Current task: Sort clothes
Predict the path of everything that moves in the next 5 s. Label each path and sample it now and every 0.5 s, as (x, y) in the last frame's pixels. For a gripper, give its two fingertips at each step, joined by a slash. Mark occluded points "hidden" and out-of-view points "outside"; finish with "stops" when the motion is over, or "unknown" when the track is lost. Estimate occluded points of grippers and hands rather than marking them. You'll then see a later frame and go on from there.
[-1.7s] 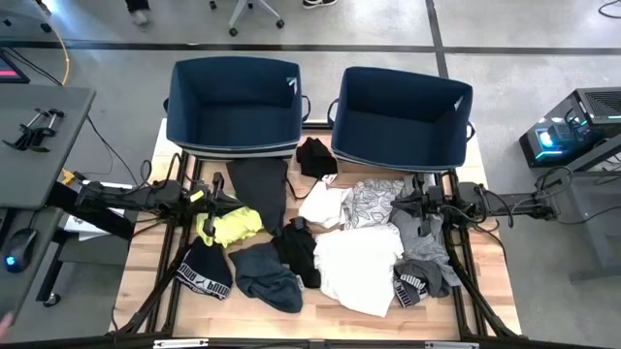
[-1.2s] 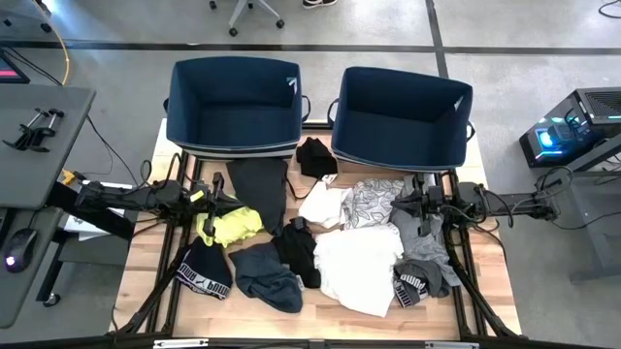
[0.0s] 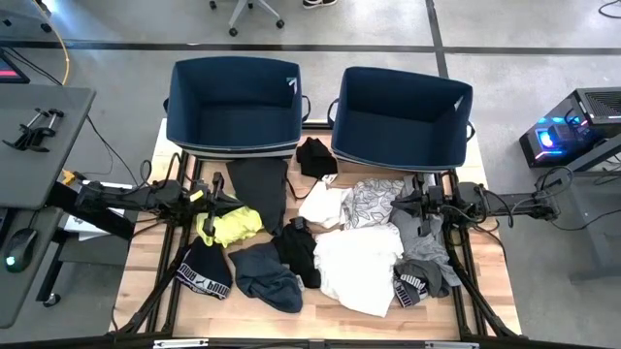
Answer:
grey shirt: (423, 236) (423, 236) (423, 236) (423, 236) (423, 236) (423, 236) (421, 240) (407, 225) (380, 126) (422, 80) (384, 140)
robot's right gripper: (390, 203)/(390, 203) (422, 183)/(422, 183) (408, 217)/(408, 217) (422, 241)/(422, 240) (421, 227)/(427, 223) (413, 222)/(426, 217) (398, 235)/(404, 231) (401, 215)/(401, 215) (416, 117)/(416, 117) (434, 69)/(435, 69) (399, 126)/(401, 126)

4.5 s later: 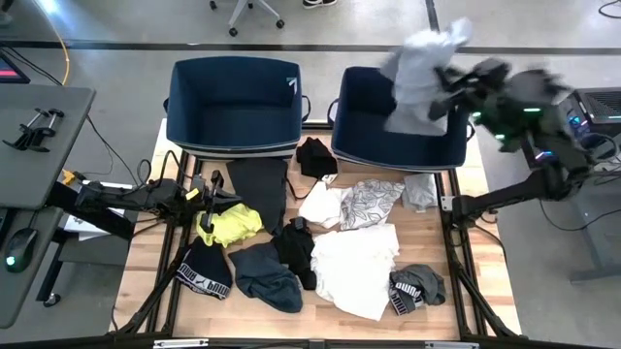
grey shirt: (422, 80) (384, 140) (388, 143) stops
grey boxer briefs: (417, 288) (417, 288) (417, 288) (417, 288) (417, 288) (415, 291) (405, 285) (365, 247) (324, 208) (316, 202) (320, 207)
robot's left gripper: (243, 201)/(243, 201) (243, 201)/(243, 201) (243, 201)/(243, 201) (238, 187)/(238, 187) (230, 175)/(230, 175) (251, 198)/(251, 198) (275, 184)/(275, 184) (301, 171)/(301, 176) (323, 181)/(321, 201) (317, 196)/(315, 213) (312, 205)/(312, 207)
robot's right gripper: (434, 69)/(435, 69) (399, 126)/(401, 126) (397, 119)/(411, 115) (375, 197)/(380, 185) (399, 277)/(403, 265) (413, 285)/(422, 275) (415, 284)/(416, 283) (378, 207)/(378, 206) (319, 199)/(319, 199) (317, 202)/(317, 202) (328, 188)/(330, 179)

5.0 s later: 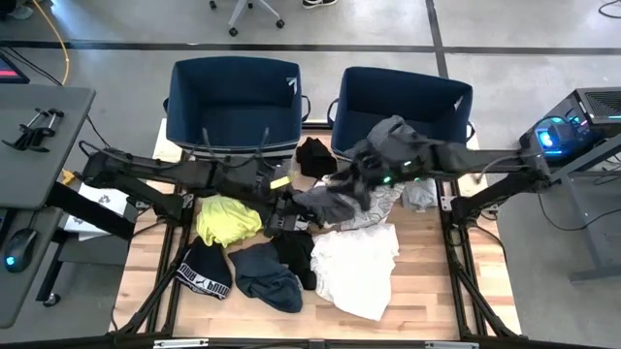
grey boxer briefs: (320, 207) (288, 111) (238, 106) (243, 119) (246, 127) stops
yellow garment: (228, 221) (228, 221) (228, 221) (228, 221) (228, 221) (228, 221) (228, 221) (228, 221) (229, 223) (236, 217) (275, 196)
robot's left gripper: (312, 205)/(312, 207) (276, 107)/(276, 107) (240, 101)/(243, 103) (225, 93)/(239, 101) (252, 133)/(258, 143) (256, 211)/(258, 219) (225, 223)/(234, 228) (211, 215)/(230, 219) (220, 227)/(227, 229) (225, 212)/(225, 212) (269, 176)/(269, 176)
robot's right gripper: (328, 188)/(330, 179) (350, 161)/(357, 151) (339, 181)/(345, 171) (339, 185)/(345, 175) (339, 181)/(346, 170) (340, 177)/(347, 166) (338, 180)/(344, 167) (336, 182)/(341, 169) (336, 182)/(341, 169) (335, 180)/(340, 168) (322, 178)/(325, 163)

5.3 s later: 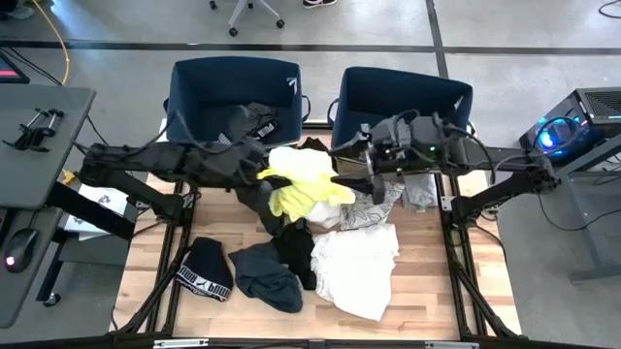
yellow garment: (303, 182) (321, 203) (324, 175) (349, 139) (373, 140) (397, 141) stops
robot's left gripper: (290, 178)/(290, 178) (311, 186)/(311, 186) (312, 169)/(312, 169) (300, 154)/(301, 161) (289, 151)/(292, 157) (288, 158)/(290, 164) (288, 159)/(290, 165) (288, 163)/(290, 169) (286, 171)/(289, 177) (273, 224)/(274, 228) (265, 259)/(267, 268)
robot's right gripper: (331, 178)/(328, 155) (318, 206)/(314, 184) (300, 198)/(298, 185) (355, 138)/(357, 134) (413, 85)/(417, 83) (397, 138)/(401, 137) (397, 139)/(411, 134) (392, 117)/(405, 109) (354, 179)/(353, 163) (344, 212)/(344, 197) (346, 218)/(345, 203)

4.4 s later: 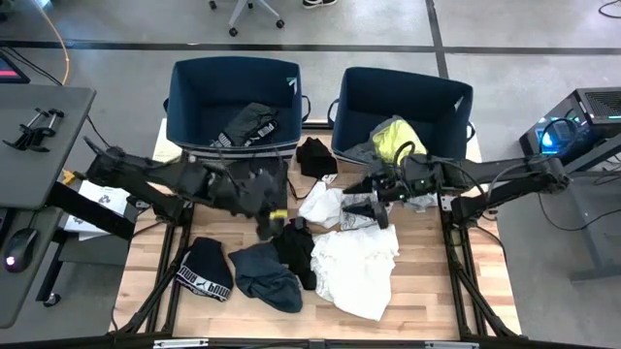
slate blue garment: (267, 276) (266, 278) (266, 280) (275, 267) (291, 246) (295, 181) (270, 126) (238, 121) (244, 123) stops
robot's left gripper: (281, 210)/(283, 214) (263, 259)/(265, 265) (267, 254)/(266, 270) (266, 259)/(263, 268) (279, 256)/(279, 256) (301, 168)/(301, 168) (248, 83)/(248, 83) (235, 115)/(236, 116) (233, 104)/(244, 110) (248, 149)/(251, 157) (239, 237)/(241, 240)
robot's right gripper: (343, 208)/(343, 193) (347, 220)/(345, 205) (340, 195)/(344, 184) (340, 185)/(345, 175) (347, 204)/(347, 190) (370, 167)/(371, 154) (353, 157)/(356, 147) (344, 162)/(347, 153) (342, 170)/(345, 160) (345, 183)/(345, 167) (358, 175)/(359, 158)

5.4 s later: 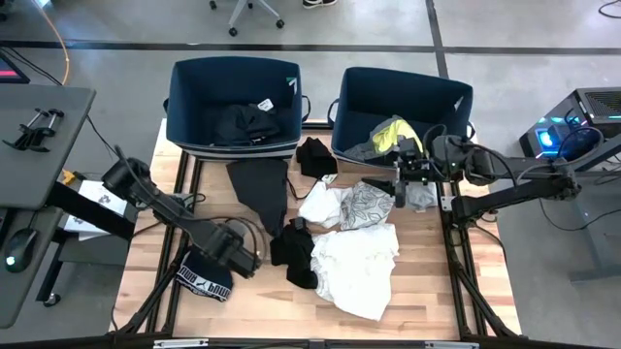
navy Puma boxer briefs: (205, 269) (207, 273) (248, 258) (280, 188) (260, 104) (249, 120) (247, 124) stops
white shirt: (355, 269) (355, 269) (355, 269) (355, 269) (355, 269) (355, 269) (355, 269) (355, 269) (355, 269) (359, 276) (369, 257)
robot's left gripper: (224, 258)/(231, 262) (210, 262)/(226, 266) (230, 263)/(231, 264) (285, 173)/(285, 173) (261, 83)/(261, 83) (249, 131)/(249, 132) (247, 128)/(254, 136) (252, 113)/(262, 122) (269, 130)/(277, 142) (274, 139)/(281, 152) (279, 137)/(287, 150)
robot's right gripper: (362, 178)/(364, 162) (362, 172)/(365, 157) (362, 158)/(368, 146) (363, 151)/(369, 142) (362, 154)/(367, 146) (356, 163)/(361, 156) (352, 183)/(355, 175) (361, 248)/(361, 234) (357, 259)/(355, 243) (359, 256)/(359, 254) (380, 244)/(380, 244)

